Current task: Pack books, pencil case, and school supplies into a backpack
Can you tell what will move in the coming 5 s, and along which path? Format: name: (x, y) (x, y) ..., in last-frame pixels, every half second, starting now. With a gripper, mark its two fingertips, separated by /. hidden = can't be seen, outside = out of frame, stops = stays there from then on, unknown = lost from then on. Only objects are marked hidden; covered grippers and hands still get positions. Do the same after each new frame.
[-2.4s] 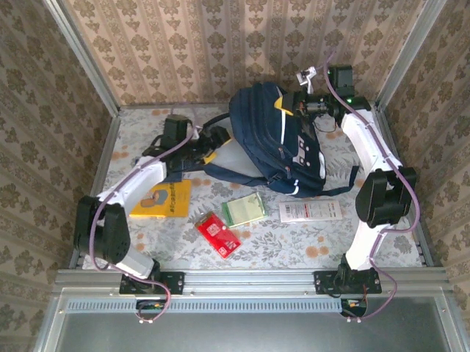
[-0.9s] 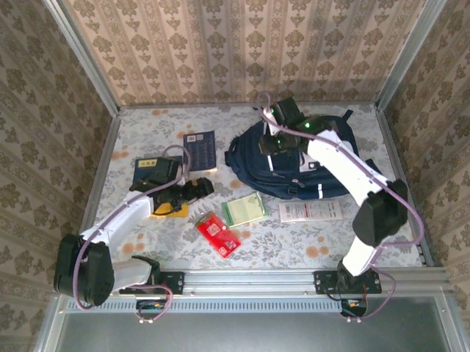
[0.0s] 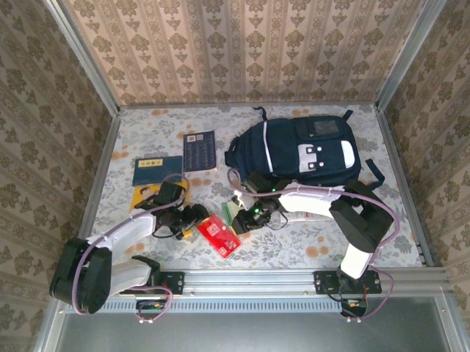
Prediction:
red stationery packet: (218, 235) (216, 236) (212, 236) (210, 234) (211, 231) (212, 226) (209, 218) (208, 188) (205, 161) stops
left gripper: (209, 216)/(192, 232) (209, 217)/(192, 233) (210, 217)/(193, 233) (209, 217)/(194, 232) (211, 217)/(200, 229) (211, 218)/(207, 223) (204, 213)/(202, 216) (203, 183)/(201, 186) (202, 155)/(201, 158) stops
right gripper: (231, 226)/(236, 235) (222, 227)/(227, 236) (214, 224)/(217, 232) (212, 222)/(214, 230) (214, 221)/(217, 229) (218, 218)/(220, 226) (225, 205)/(228, 213) (244, 163)/(246, 171) (261, 134)/(263, 144) (258, 140)/(261, 149) (259, 145)/(261, 149)

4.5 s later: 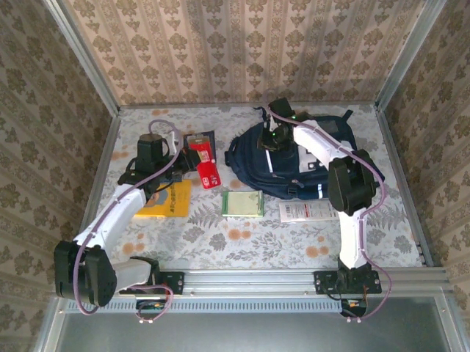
navy backpack: (293, 156) (293, 156) (285, 154) (283, 151) (283, 149) (283, 148) (281, 149) (282, 151) (286, 149) (287, 152) (288, 155)
left gripper: (201, 158)/(200, 161) (201, 157)/(199, 160) (205, 151)/(203, 154) (227, 144)/(226, 148) (251, 142)/(250, 145) (267, 153)/(265, 157) (262, 146)/(257, 162) (258, 147)/(255, 164) (245, 153)/(233, 169) (234, 165)/(217, 177) (234, 184)/(217, 192)
right gripper: (258, 140)/(261, 149) (259, 145)/(261, 149) (267, 127)/(267, 131) (274, 117)/(274, 121) (279, 111)/(279, 115) (277, 111)/(277, 114) (278, 113)/(278, 116) (279, 116)/(279, 120) (287, 113)/(287, 117) (277, 118)/(278, 125) (268, 153)/(270, 162)

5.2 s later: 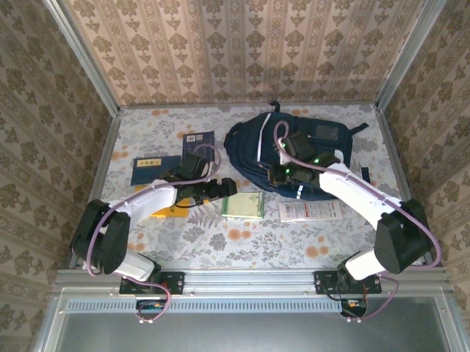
green notepad: (243, 205) (241, 205) (240, 205) (238, 205) (237, 201) (238, 199) (235, 188) (225, 178) (203, 172) (195, 172) (195, 172)
left gripper: (236, 192)/(219, 198) (237, 195)/(219, 201) (237, 198)/(219, 204) (237, 201)/(220, 208) (238, 195)/(222, 205) (236, 197)/(226, 203) (232, 187)/(230, 191) (222, 177)/(221, 181) (202, 172)/(200, 176) (195, 174)/(192, 177) (194, 173)/(192, 177)
right gripper: (268, 174)/(270, 183) (264, 181)/(266, 191) (259, 189)/(262, 198) (255, 197)/(258, 206) (254, 196)/(258, 205) (254, 195)/(258, 205) (257, 190)/(261, 199) (261, 171)/(264, 179) (264, 142)/(266, 150) (253, 128)/(255, 136) (255, 131)/(256, 135)

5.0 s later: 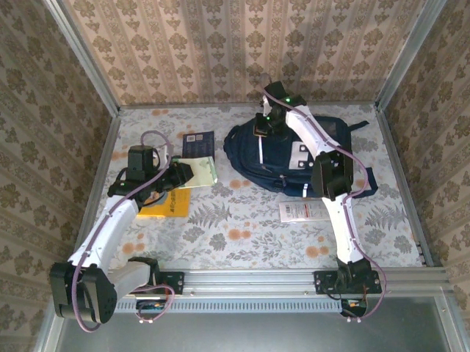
navy backpack: (288, 153) (271, 149) (269, 146) (268, 145) (268, 146) (268, 146) (265, 147) (267, 147) (263, 158) stops
green notepad: (195, 172) (192, 168) (208, 158) (236, 150) hidden hidden hidden hidden hidden hidden hidden
dark navy book: (199, 151) (190, 155) stops
blue book with yellow label: (157, 170) (145, 168) (141, 167) stops
left gripper: (194, 173)/(192, 177) (191, 169)/(189, 172) (206, 156)/(204, 160) (238, 146)/(236, 150) (256, 140)/(252, 147) (250, 141)/(243, 155) (232, 150)/(222, 164) (208, 148)/(194, 164) (205, 158)/(193, 174) (213, 162)/(200, 176) (222, 166)/(208, 178)
right gripper: (255, 131)/(256, 135) (259, 117)/(259, 121) (269, 107)/(269, 110) (265, 103)/(265, 107) (262, 105)/(262, 109) (263, 106)/(263, 110) (264, 109)/(264, 112) (258, 109)/(259, 113) (232, 120)/(236, 129) (267, 153)/(270, 162) (302, 186)/(305, 194)

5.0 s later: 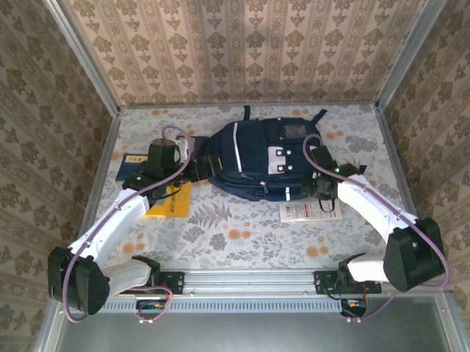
white flat pencil case: (311, 210) (304, 213) (298, 215) (291, 223) (276, 230) (276, 230) (276, 230) (270, 229) (267, 225) (266, 221) (265, 218)
left gripper: (222, 166)/(208, 178) (231, 178)/(216, 189) (240, 189)/(224, 199) (239, 199)/(223, 209) (240, 204)/(223, 212) (243, 211)/(225, 217) (252, 216)/(232, 221) (255, 215)/(235, 220) (256, 213)/(238, 219) (257, 211)/(241, 217) (256, 210)/(245, 215)
right gripper: (302, 186)/(305, 194) (294, 196)/(297, 204) (285, 207)/(289, 214) (279, 216)/(283, 223) (265, 220)/(268, 227) (275, 213)/(277, 221) (294, 228)/(296, 235) (292, 229)/(296, 236) (289, 227)/(293, 234) (288, 225)/(292, 232) (286, 224)/(291, 231)

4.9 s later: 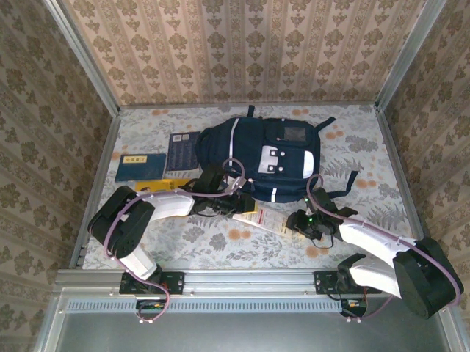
navy backpack: (259, 158) (259, 158) (259, 158) (259, 158) (259, 158) (259, 158) (259, 158) (264, 164) (270, 168) stops
white flat pencil case: (264, 219) (266, 217) (241, 197) (210, 173) (180, 168) (162, 168) (162, 167) (164, 167) (183, 167) (211, 166) (230, 168)
left gripper: (257, 210)/(244, 216) (254, 210)/(249, 214) (232, 195)/(229, 199) (205, 177)/(203, 180) (181, 173)/(179, 176) (168, 172)/(166, 176) (168, 172)/(167, 176) (169, 172)/(168, 175) (186, 171)/(185, 174) (212, 169)/(211, 172) (228, 169)/(226, 173)
right gripper: (286, 224)/(291, 231) (286, 224)/(290, 231) (279, 200)/(282, 208) (270, 172)/(273, 180) (243, 149)/(246, 158) (222, 139)/(226, 147) (223, 145)/(225, 149) (237, 154)/(238, 158) (253, 154)/(254, 158) (267, 147)/(267, 150) (267, 146)/(267, 150)

